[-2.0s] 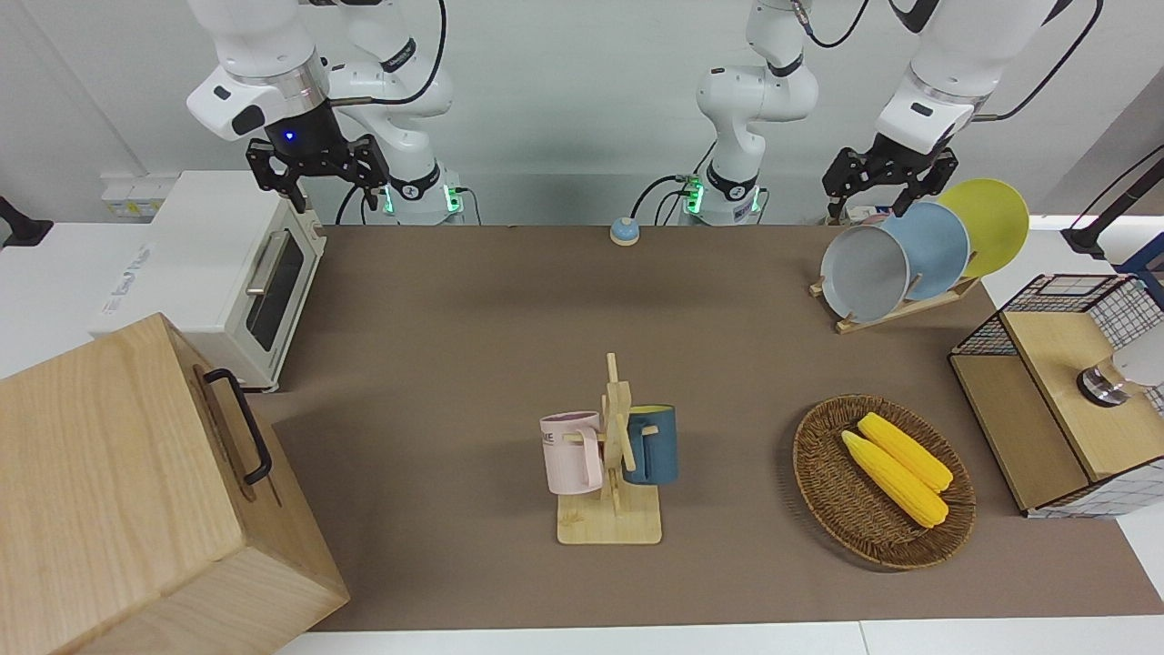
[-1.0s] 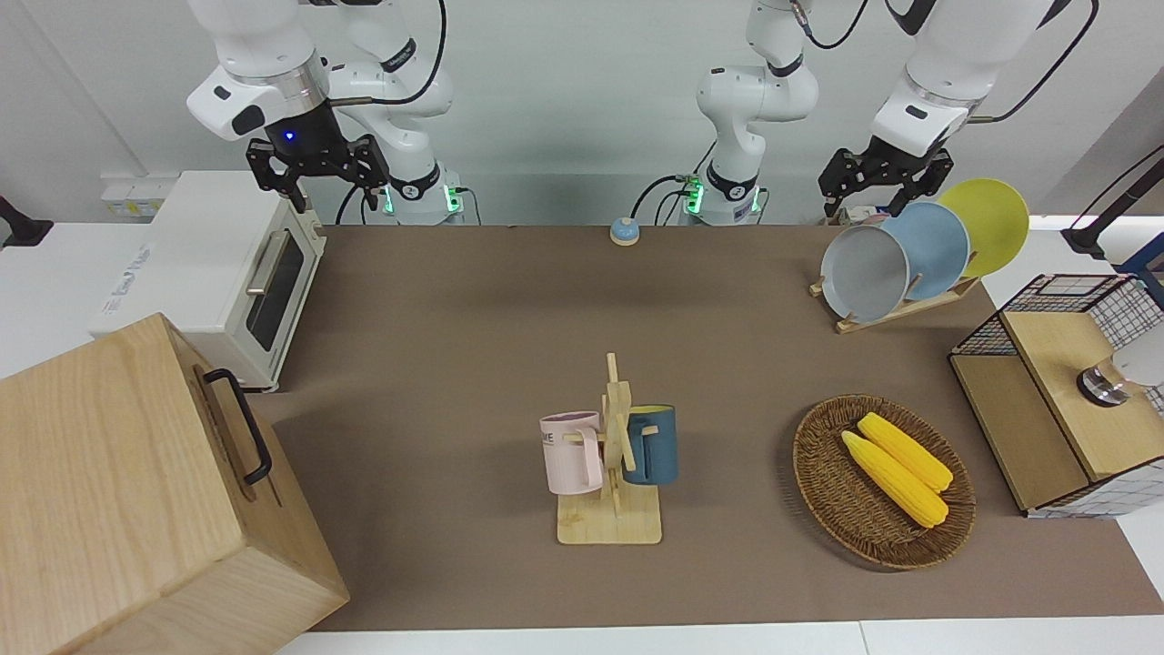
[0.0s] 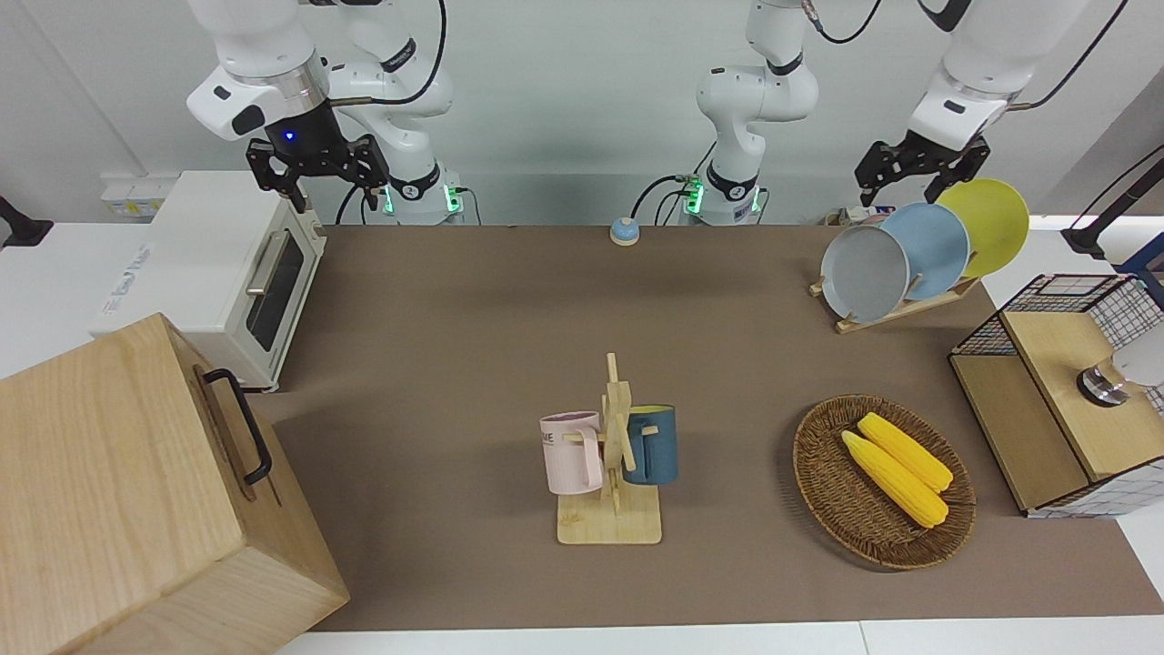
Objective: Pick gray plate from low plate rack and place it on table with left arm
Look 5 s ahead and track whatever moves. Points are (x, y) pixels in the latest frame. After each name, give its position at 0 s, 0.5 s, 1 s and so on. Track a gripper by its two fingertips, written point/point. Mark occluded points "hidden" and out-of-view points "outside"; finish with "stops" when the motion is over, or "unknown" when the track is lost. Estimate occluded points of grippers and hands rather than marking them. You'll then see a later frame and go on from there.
gray plate: (866, 273) (866, 273) (866, 273) (866, 273) (866, 273) (866, 273) (866, 272) (871, 266) (887, 241) (901, 217) (913, 198)
right gripper: (866, 204)/(929, 200) (909, 192)/(968, 190) (892, 229)/(945, 227) (886, 238)/(924, 237) (880, 247)/(904, 247) (876, 254)/(887, 255) (881, 252)/(886, 254) (885, 245)/(891, 247) (903, 216)/(908, 219) (918, 190)/(923, 194) (928, 169)/(933, 173)

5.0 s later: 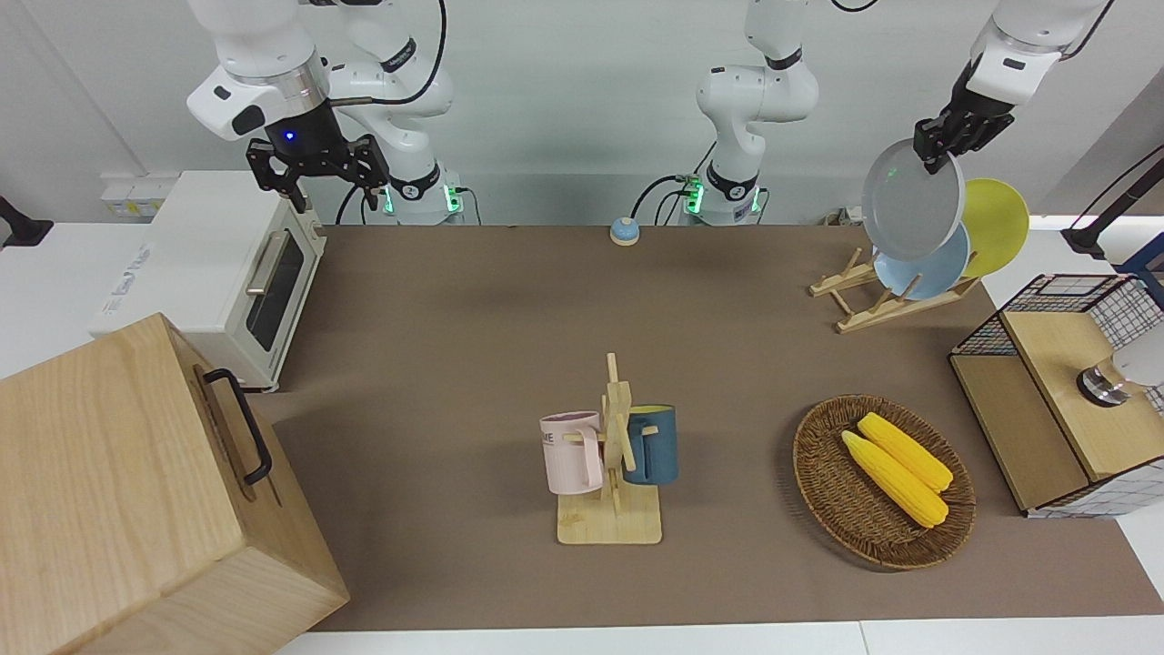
gray plate: (913, 198) (857, 221) (788, 242) (740, 259) (722, 272) (720, 279) (719, 286) (720, 296) (722, 311) stops
right gripper: (928, 169)/(933, 173) (873, 192)/(880, 196) (806, 218)/(814, 222) (757, 239)/(765, 242) (735, 250)/(742, 254) (734, 257)/(740, 261) (733, 264)/(739, 267) (730, 268)/(736, 273) (740, 277)/(762, 279) (775, 280)/(828, 276) (810, 256)/(868, 252)

